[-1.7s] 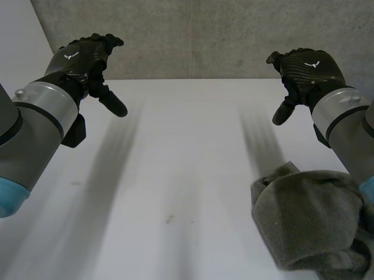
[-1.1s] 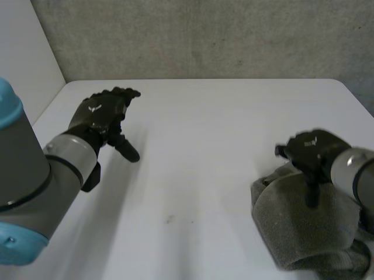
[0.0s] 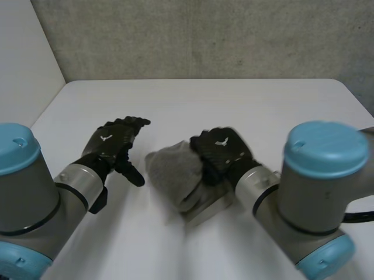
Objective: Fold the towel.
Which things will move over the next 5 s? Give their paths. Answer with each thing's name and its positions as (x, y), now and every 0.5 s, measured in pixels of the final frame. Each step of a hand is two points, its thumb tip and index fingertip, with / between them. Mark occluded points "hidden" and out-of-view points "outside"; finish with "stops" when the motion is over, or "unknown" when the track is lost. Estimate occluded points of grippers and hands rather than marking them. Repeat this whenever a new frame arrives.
grey towel: (205, 181) (197, 195) (192, 207) (192, 207) (190, 174) (185, 67) (203, 118) (214, 145) stops
left hand: (141, 183)/(149, 123) (140, 206)/(146, 146) (141, 223)/(145, 168) (147, 217)/(150, 178) (139, 163)/(142, 144) (124, 46)/(130, 34) (151, 159)/(164, 124) (167, 200)/(181, 150) (164, 164)/(171, 117) (156, 157)/(160, 110) (164, 163)/(168, 114)
right hand: (210, 181)/(193, 149) (223, 176)/(204, 137) (236, 173)/(215, 132) (241, 180)/(226, 153) (244, 150)/(233, 133) (259, 45)/(250, 27) (271, 142)/(253, 116) (284, 196)/(262, 167) (287, 195)/(264, 163) (292, 189)/(269, 158) (295, 187)/(272, 155)

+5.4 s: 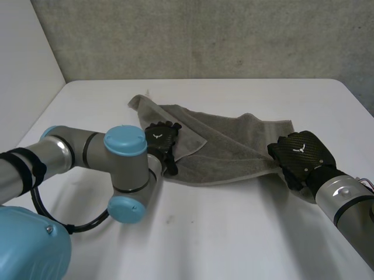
grey towel: (216, 146) (210, 140) (217, 137) (216, 135) (216, 135) (219, 132) (198, 122) (182, 83) (185, 90) (182, 134) (182, 152)
left hand: (174, 173)/(180, 127) (129, 153)/(125, 113) (129, 162)/(137, 107) (167, 200)/(183, 143) (183, 177)/(188, 139) (158, 145)/(162, 126) (96, 69)/(101, 52) (81, 15)/(86, 1) (106, 65)/(113, 49) (128, 154)/(135, 130) (129, 184)/(137, 157)
right hand: (295, 187)/(272, 155) (295, 178)/(276, 148) (286, 132)/(269, 103) (279, 128)/(262, 100) (273, 133)/(257, 106) (279, 121)/(263, 94) (302, 73)/(285, 48) (296, 19)/(284, 5) (281, 59)/(270, 47) (282, 149)/(266, 126) (285, 185)/(268, 160)

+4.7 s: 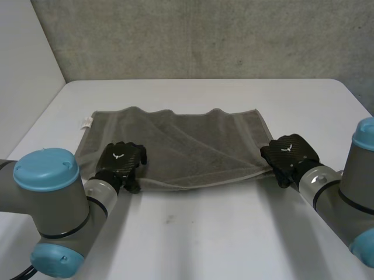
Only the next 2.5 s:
grey towel: (181, 151) (183, 153) (184, 155) (184, 157) stops
left hand: (137, 190)/(144, 163) (124, 180)/(133, 153) (111, 170)/(122, 144) (107, 168)/(117, 149) (101, 169)/(112, 153) (95, 170)/(109, 152)
right hand: (283, 184)/(265, 157) (287, 186)/(271, 161) (291, 187)/(277, 164) stops

